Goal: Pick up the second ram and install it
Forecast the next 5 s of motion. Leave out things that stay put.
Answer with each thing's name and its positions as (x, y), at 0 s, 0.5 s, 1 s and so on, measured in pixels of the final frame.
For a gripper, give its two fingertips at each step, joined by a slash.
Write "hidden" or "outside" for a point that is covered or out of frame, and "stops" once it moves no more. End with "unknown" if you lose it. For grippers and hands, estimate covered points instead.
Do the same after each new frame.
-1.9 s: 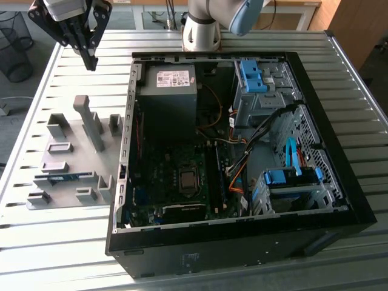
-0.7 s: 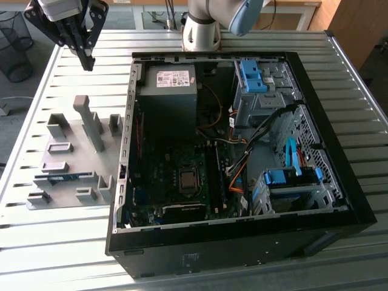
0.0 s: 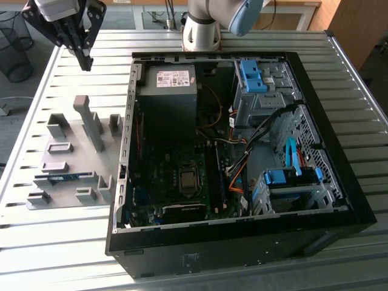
black two-finger gripper: (84, 70)/(89, 69) (83, 70)/(88, 69) (82, 70)/(86, 69) (79, 70)/(84, 69) (77, 70)/(82, 69) (75, 70)/(80, 70) (73, 70)/(78, 70) (67, 73)/(72, 72) (61, 75)/(67, 75) (54, 77)/(59, 77) (46, 79)/(51, 79)

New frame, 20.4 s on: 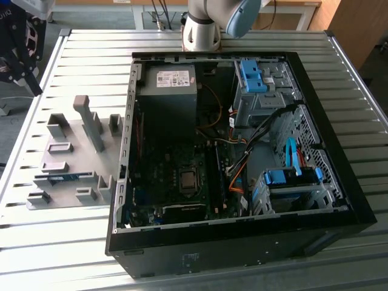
black two-finger gripper: (37, 95)/(41, 93) (37, 96)/(41, 93) (38, 96)/(41, 94) (39, 97)/(42, 94) (39, 97)/(42, 94) (39, 98)/(43, 95) (41, 99)/(44, 96) (42, 101)/(45, 98) (43, 102)/(46, 99) stops

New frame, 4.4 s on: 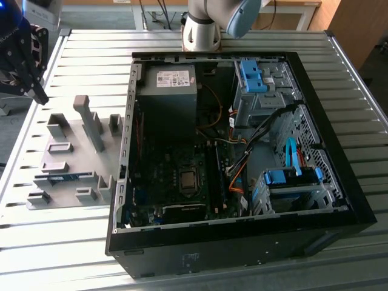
black two-finger gripper: (44, 104)/(47, 100) (44, 104)/(47, 100) (44, 104)/(48, 101) (44, 105)/(48, 101) (44, 105)/(48, 101) (45, 106)/(48, 102) (44, 108)/(48, 103) (43, 112)/(47, 108) (41, 118)/(46, 111) (40, 124)/(46, 114) (40, 129)/(47, 117)

